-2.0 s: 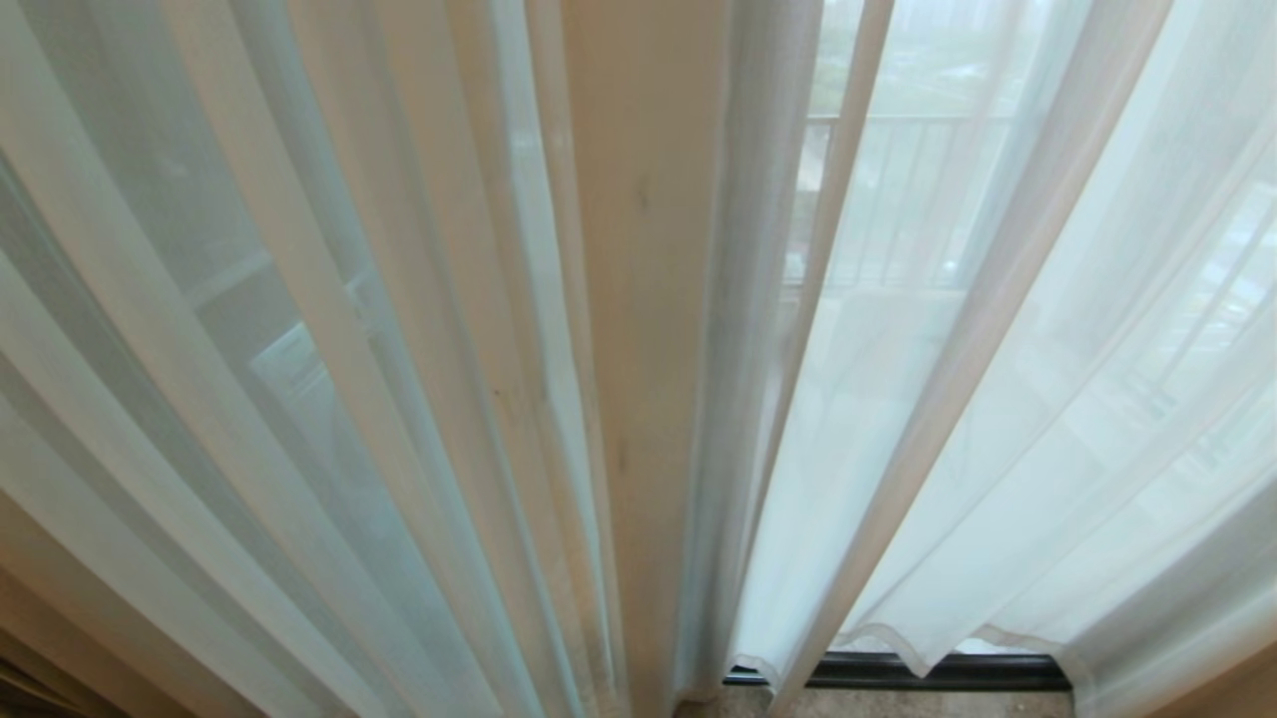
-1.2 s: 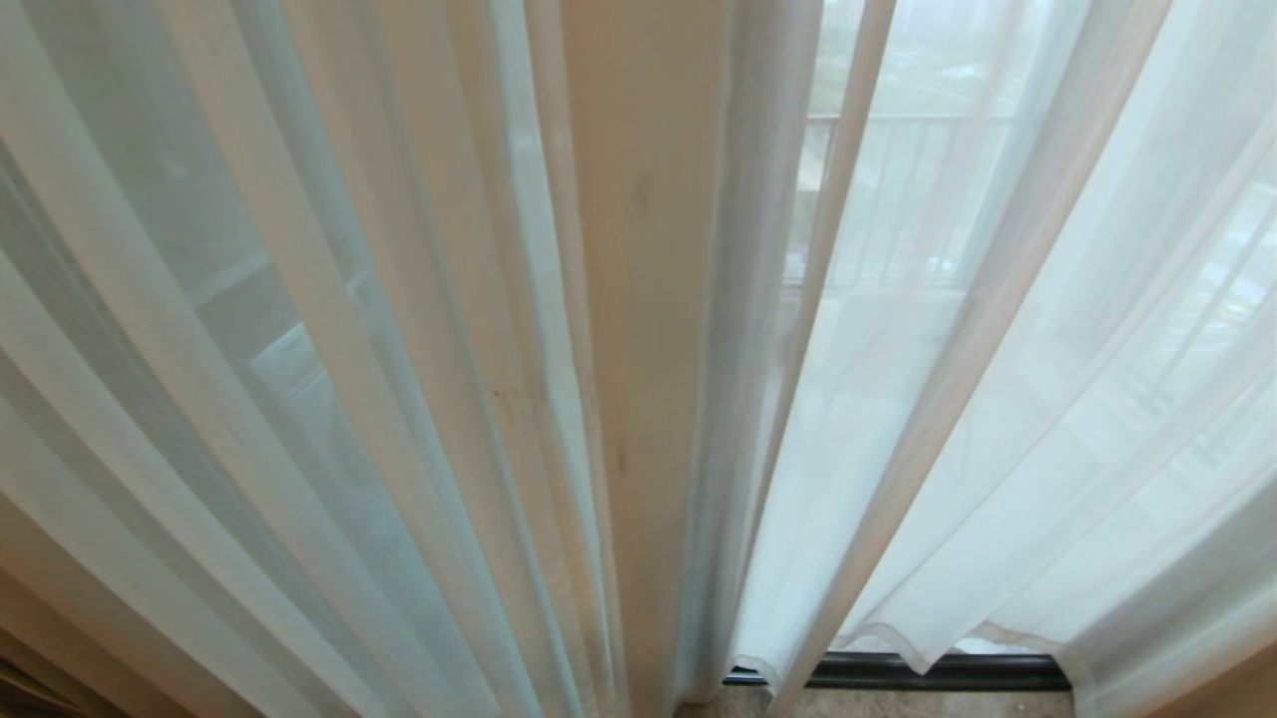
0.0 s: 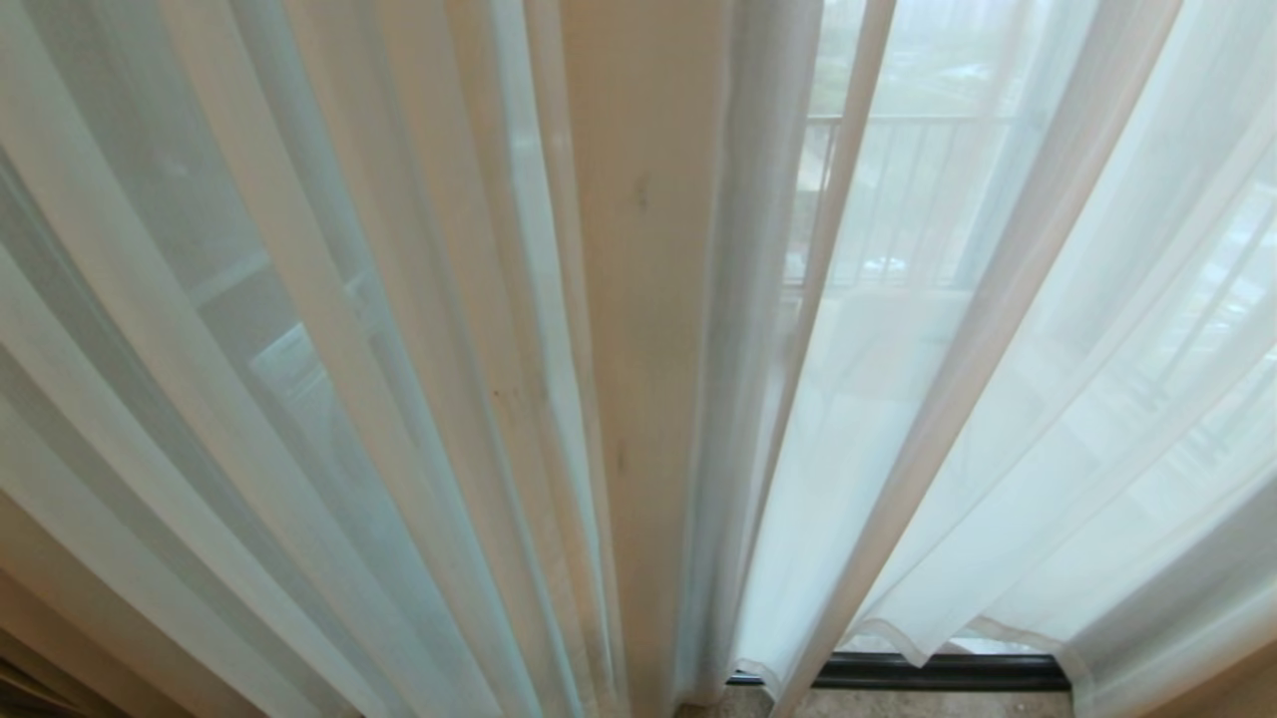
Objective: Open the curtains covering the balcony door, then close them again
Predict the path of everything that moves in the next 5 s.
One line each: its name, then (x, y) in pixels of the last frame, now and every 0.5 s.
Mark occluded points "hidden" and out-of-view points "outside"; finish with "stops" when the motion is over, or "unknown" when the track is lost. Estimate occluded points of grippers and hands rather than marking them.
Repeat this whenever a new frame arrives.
robot's left gripper: outside outside outside outside (58, 716) (32, 597) (132, 589) (312, 475) (472, 394) (483, 424) (482, 405)

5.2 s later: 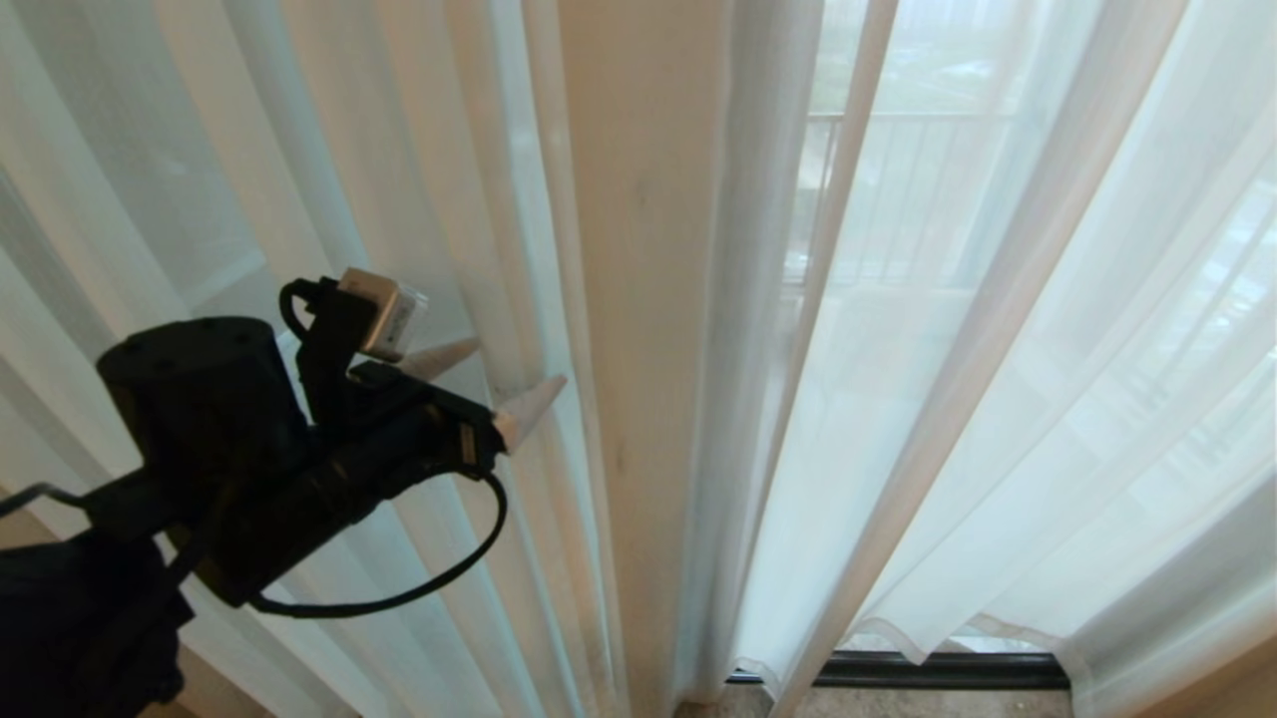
white sheer curtain: (295, 355) (295, 355) (295, 355) (295, 355) (292, 355) (290, 355) (279, 355) (262, 355) (246, 355) (235, 356) (226, 358)
robot's left gripper: (491, 371) (499, 352) (499, 333) (501, 314) (500, 315) (475, 296) (421, 297) (336, 288) (278, 284) (248, 307) (199, 309)

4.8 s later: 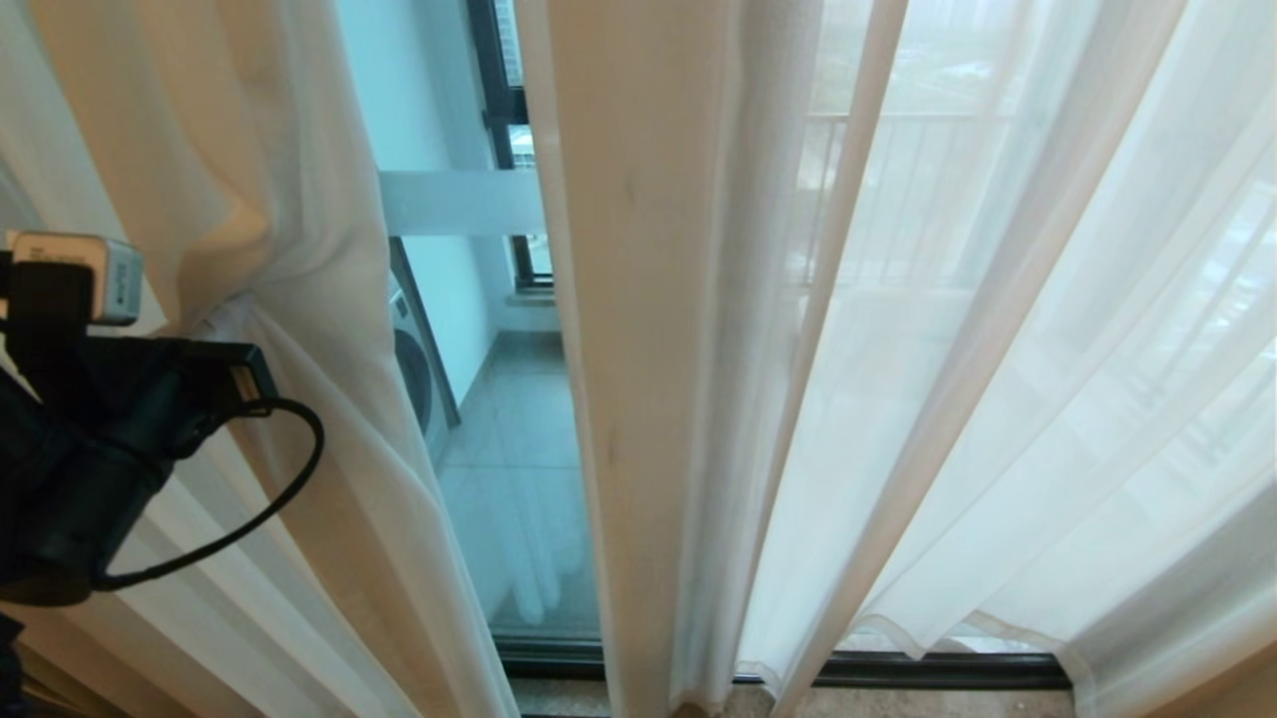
white sheer curtain: (229, 357) (220, 358) (225, 359) (237, 359) (255, 357) (290, 355) (318, 354) (341, 352) (360, 351) (340, 351) (313, 351)
robot's left gripper: (220, 308) (181, 310) (165, 311) (164, 314) (162, 318) (162, 328) (160, 330) (159, 330) (159, 333) (162, 334) (171, 331)

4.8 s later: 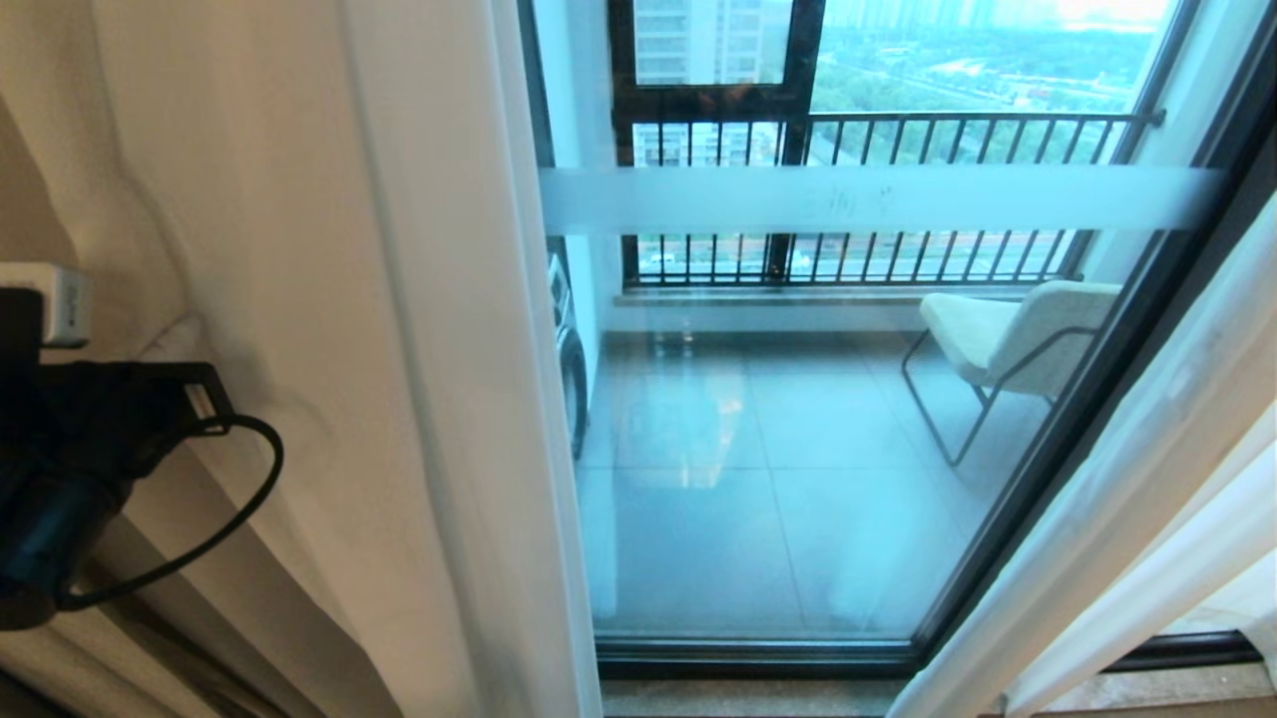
white sheer curtain: (315, 351) (310, 351) (305, 351) (299, 353) (261, 367) (200, 397) (161, 441) (139, 467) (137, 468) (142, 460) (146, 452)
robot's left gripper: (166, 332) (158, 321) (40, 313) outside outside stops

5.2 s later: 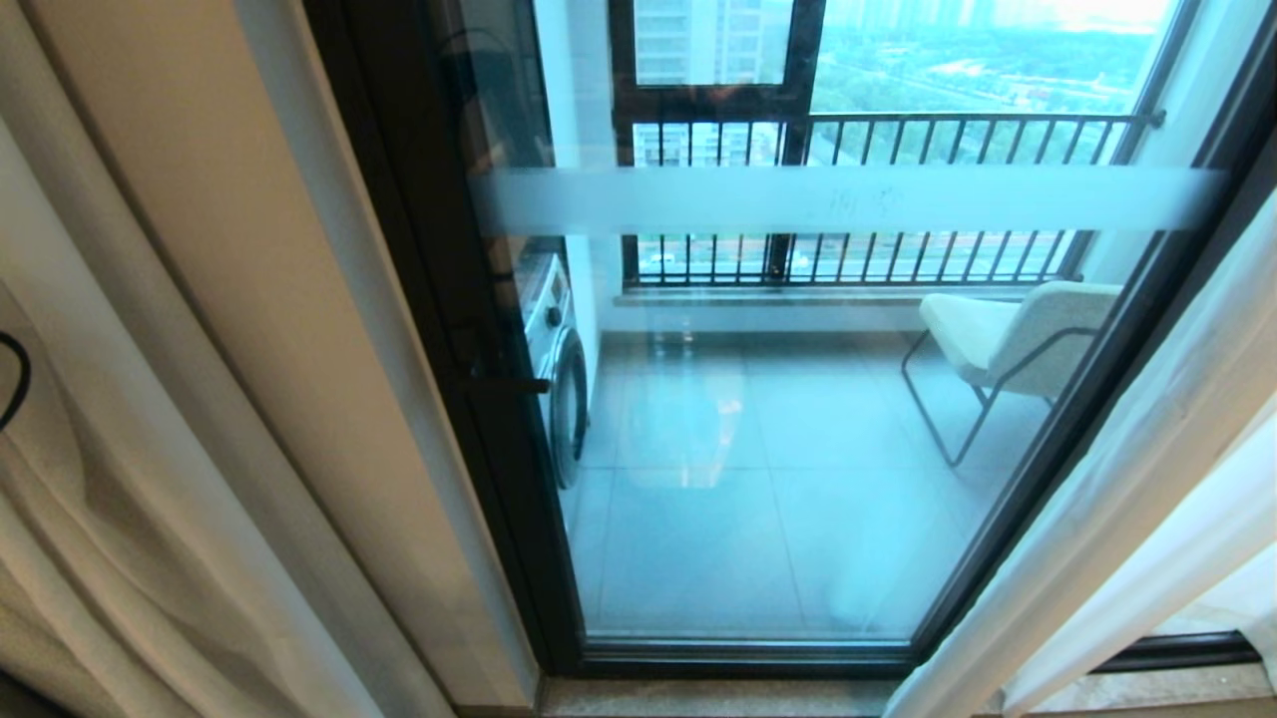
robot's left gripper: outside outside outside outside outside outside outside (8, 556) (89, 643) outside outside

